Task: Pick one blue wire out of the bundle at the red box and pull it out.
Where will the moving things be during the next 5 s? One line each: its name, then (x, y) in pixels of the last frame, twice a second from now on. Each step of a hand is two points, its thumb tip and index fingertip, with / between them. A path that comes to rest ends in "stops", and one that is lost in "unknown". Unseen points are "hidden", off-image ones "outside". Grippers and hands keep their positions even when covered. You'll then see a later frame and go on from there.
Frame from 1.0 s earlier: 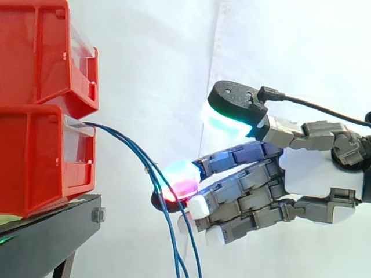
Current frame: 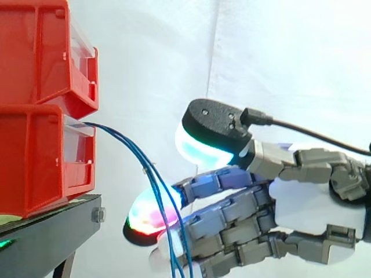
blue wire: (157, 173) (158, 173) (163, 170) (169, 167) (178, 161) (187, 151) (195, 144) (193, 142) (199, 137) (231, 130) (250, 137)
blue wire: (152, 175) (153, 175) (159, 172) (165, 169) (175, 164) (178, 158) (167, 163) (148, 178) (148, 178) (153, 178) (156, 177)
blue wire: (150, 176) (150, 176) (157, 173) (163, 171) (173, 165) (176, 160) (165, 164) (145, 178) (145, 178) (150, 178) (153, 178)
five-fingered robot hand: (189, 151)/(145, 211) (177, 141)/(137, 200) (170, 141)/(135, 183) (165, 147)/(138, 170) (167, 144)/(145, 158) (174, 129)/(151, 146) (177, 118)/(152, 140) (175, 117)/(157, 139) (182, 115)/(170, 134) (217, 112)/(208, 131) (249, 126)/(242, 147)

